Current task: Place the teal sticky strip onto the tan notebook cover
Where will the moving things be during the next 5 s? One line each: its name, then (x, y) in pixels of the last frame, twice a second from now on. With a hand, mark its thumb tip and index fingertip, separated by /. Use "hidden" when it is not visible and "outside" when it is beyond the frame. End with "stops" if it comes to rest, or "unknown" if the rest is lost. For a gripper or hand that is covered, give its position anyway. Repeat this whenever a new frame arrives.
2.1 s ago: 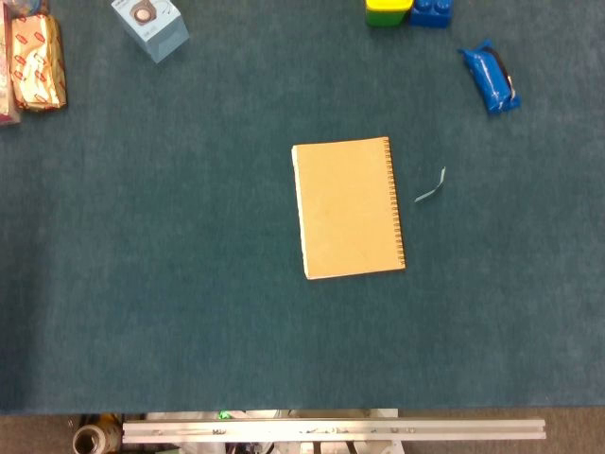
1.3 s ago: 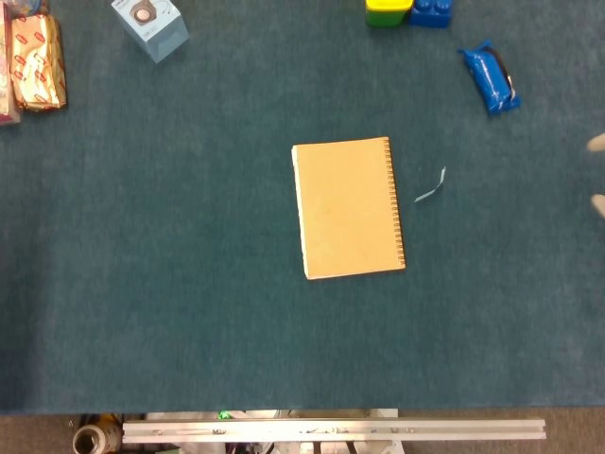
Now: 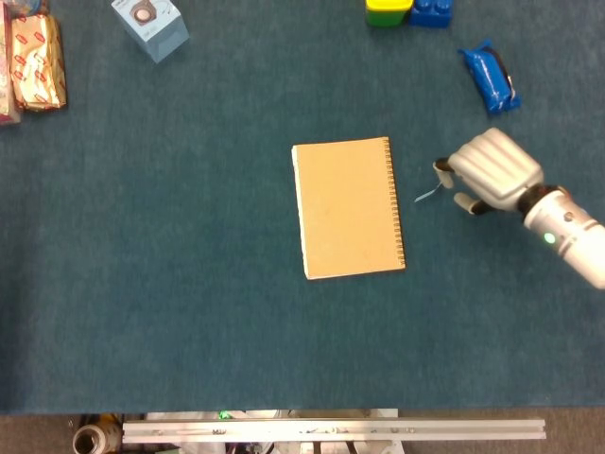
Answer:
teal sticky strip: (434, 188) (434, 188) (434, 188) (424, 188) (403, 186) (358, 197) (337, 208) (339, 209) stops
right robot hand: (457, 197)/(449, 186) (438, 192)/(432, 184) (428, 196)/(422, 187) (420, 193)/(415, 186) (398, 192)/(397, 188) (354, 203)/(352, 200) (331, 214)/(331, 211) (333, 217)/(334, 212) (339, 220)/(339, 210) (348, 226)/(344, 206) (358, 228)/(351, 202)

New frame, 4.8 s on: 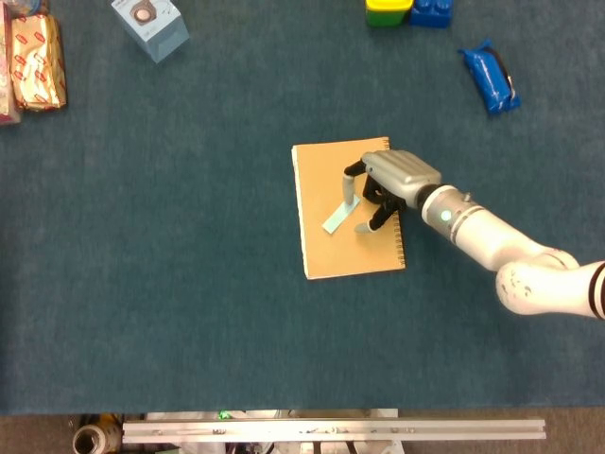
left robot hand: outside outside outside outside outside (59, 223)/(87, 145) (72, 219)/(105, 144) (72, 217)/(104, 142) (55, 219)/(78, 141) (48, 222)/(69, 142) (49, 223)/(70, 143)
right robot hand: (356, 229)/(349, 203) (361, 227)/(354, 201) (363, 225)/(354, 200) (370, 227)/(361, 202) (372, 216)/(364, 188) (474, 139)/(457, 131) (521, 123)/(494, 123) (462, 164)/(434, 162) (395, 192)/(370, 190) (375, 202)/(351, 200) (380, 201)/(355, 201)

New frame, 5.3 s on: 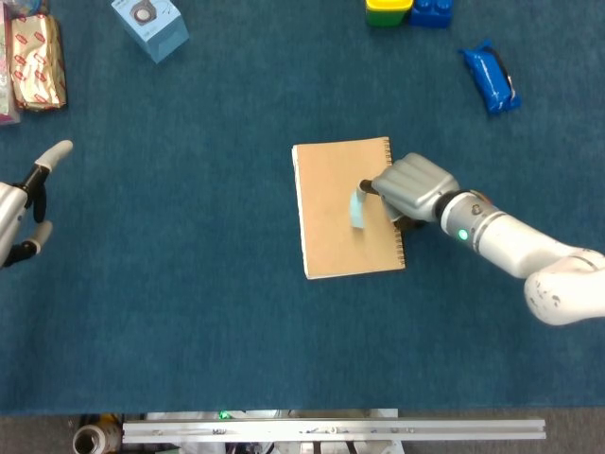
left robot hand: (49, 223)/(70, 144) (48, 222)/(68, 144) (46, 224)/(65, 145) (47, 225)/(65, 146) (46, 226)/(64, 148) (43, 226)/(61, 148) (43, 225)/(61, 147) (44, 226)/(62, 148) (37, 225)/(54, 145) (30, 222)/(45, 142) outside
right robot hand: (385, 200)/(360, 200) (381, 199)/(357, 197) (378, 197)/(354, 196) (383, 196)/(359, 195) (387, 196)/(362, 195) (385, 197)/(361, 196) (383, 198)/(359, 196) (384, 200)/(360, 198) (401, 181)/(374, 174) (480, 162)/(463, 133) (579, 161)/(577, 109)

